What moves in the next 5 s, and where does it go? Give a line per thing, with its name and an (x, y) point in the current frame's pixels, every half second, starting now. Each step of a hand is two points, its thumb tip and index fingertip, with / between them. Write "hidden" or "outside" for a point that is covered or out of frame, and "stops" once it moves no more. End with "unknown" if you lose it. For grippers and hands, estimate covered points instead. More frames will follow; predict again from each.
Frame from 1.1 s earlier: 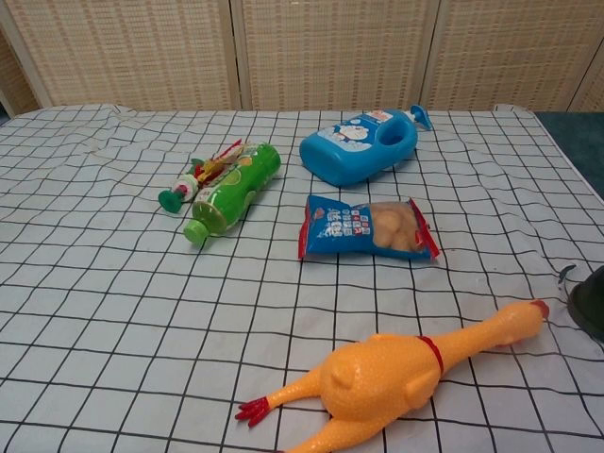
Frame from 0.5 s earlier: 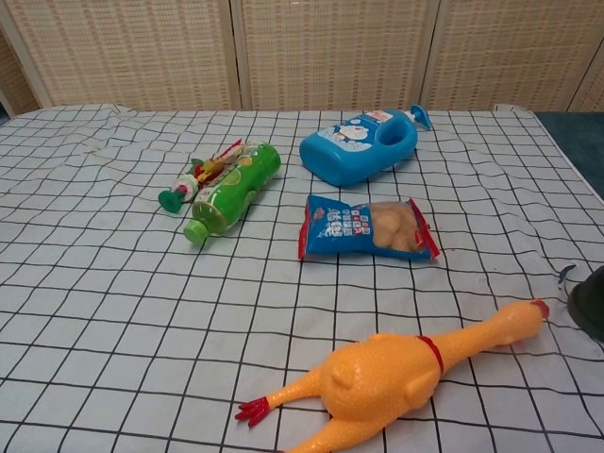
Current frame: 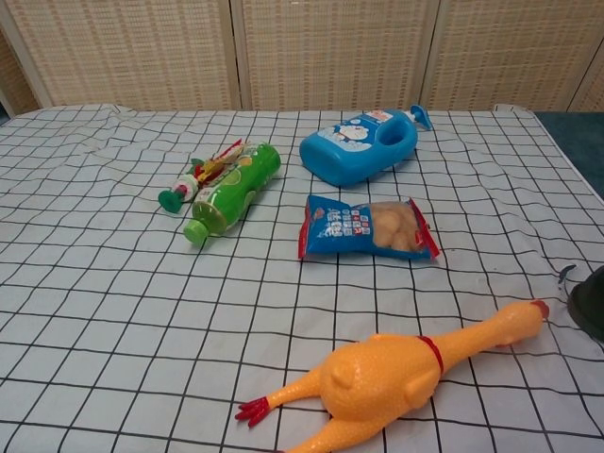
dark green cup: (596, 304) (596, 304) (596, 304) (602, 300) (591, 166) (591, 151) hidden (601, 158) hidden hidden (593, 165)
black robot hand: outside (602, 283)/(568, 247) (602, 300)/(562, 275) (602, 300)/(593, 269) (602, 156)/(576, 125) (602, 134)/(574, 100) outside (602, 143)/(593, 112) outside outside (602, 155)/(580, 127)

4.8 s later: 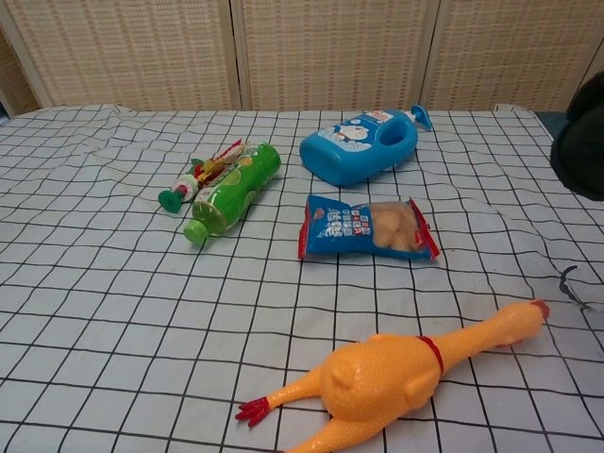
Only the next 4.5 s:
dark green cup: (587, 155) (602, 179) (596, 214) (601, 251) hidden (602, 285) stops
black robot hand: (602, 143)/(568, 116) (602, 172)/(597, 144) (602, 206)/(579, 180) (602, 247)/(595, 221) outside outside outside outside outside outside

